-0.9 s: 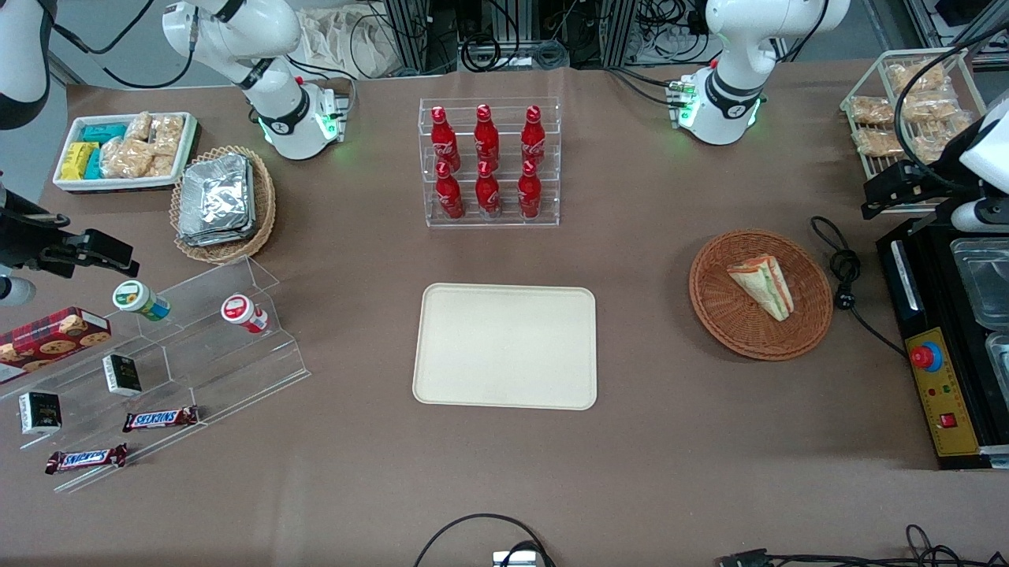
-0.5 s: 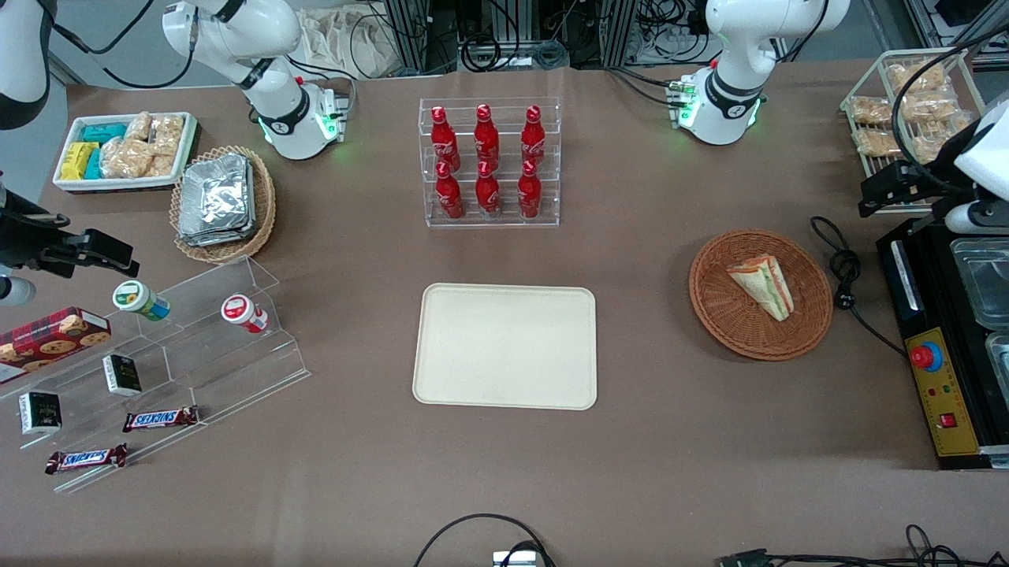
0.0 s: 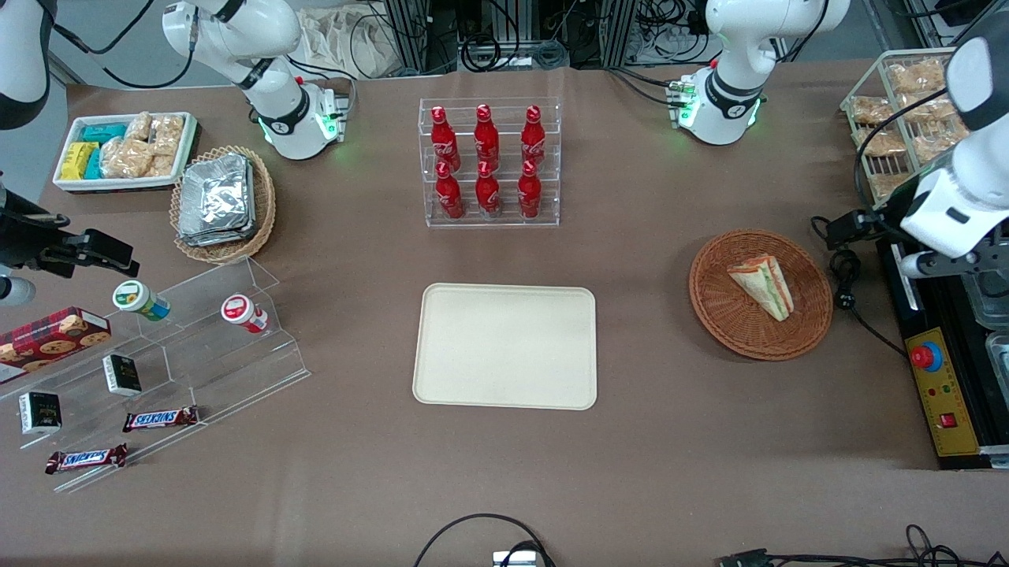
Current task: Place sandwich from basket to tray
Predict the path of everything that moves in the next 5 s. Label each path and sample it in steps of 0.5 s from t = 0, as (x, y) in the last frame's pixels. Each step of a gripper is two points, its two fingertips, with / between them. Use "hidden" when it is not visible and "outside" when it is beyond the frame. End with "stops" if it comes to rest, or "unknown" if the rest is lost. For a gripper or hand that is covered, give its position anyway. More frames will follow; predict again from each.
wrapped triangular sandwich: (763, 285) (763, 285) (763, 285) (763, 285) (763, 285) (763, 285) (763, 287) (766, 287) (774, 289) (751, 300) (676, 313)
gripper: (831, 244)/(889, 237) (795, 270)/(840, 254) (777, 280)/(816, 261) (762, 282)/(796, 262) (754, 288)/(786, 268) (748, 291)/(778, 272) (753, 288)/(768, 278) (755, 283)/(767, 278) (770, 278)/(783, 276) (742, 282)/(757, 283) (674, 292)/(689, 296)

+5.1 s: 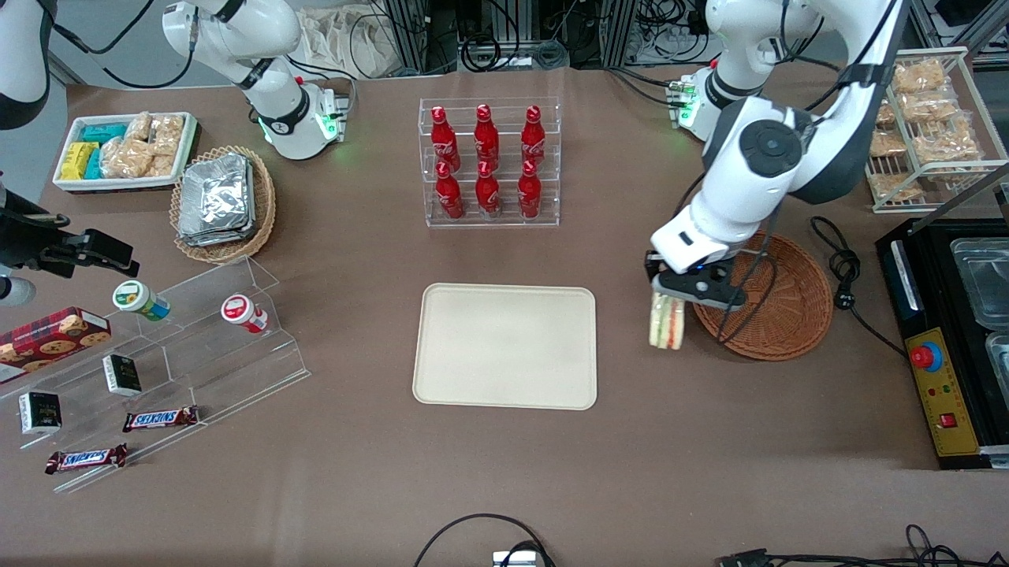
wrapped triangular sandwich: (667, 315) (635, 326) (603, 338) (572, 348) (571, 350) (556, 341) stops
gripper: (665, 294)/(679, 297) (619, 308)/(633, 311) (585, 320)/(598, 322) (566, 331)/(579, 333) (565, 335)/(579, 338) (550, 326)/(563, 329) (548, 329)/(568, 332) (539, 331)/(581, 337) (594, 351)/(643, 349) (663, 361)/(717, 351) (736, 349)/(796, 339)

